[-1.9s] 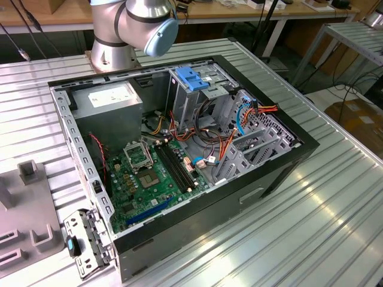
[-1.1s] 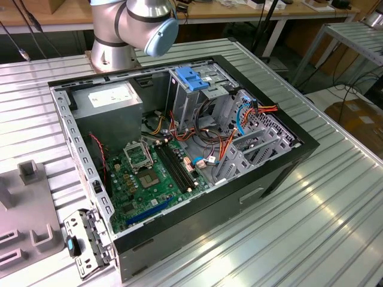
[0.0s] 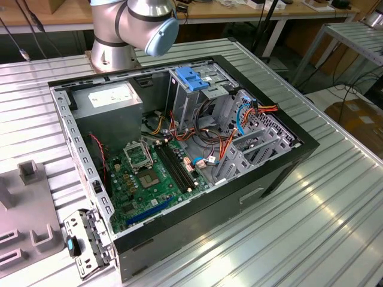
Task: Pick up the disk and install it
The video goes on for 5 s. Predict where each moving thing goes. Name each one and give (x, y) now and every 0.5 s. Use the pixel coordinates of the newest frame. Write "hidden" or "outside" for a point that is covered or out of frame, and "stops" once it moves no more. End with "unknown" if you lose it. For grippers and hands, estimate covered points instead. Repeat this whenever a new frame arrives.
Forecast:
hard disk in blue caddy: hidden hidden hidden hidden (1, 96) (3, 90) (6, 86) (7, 82) (9, 80) stops

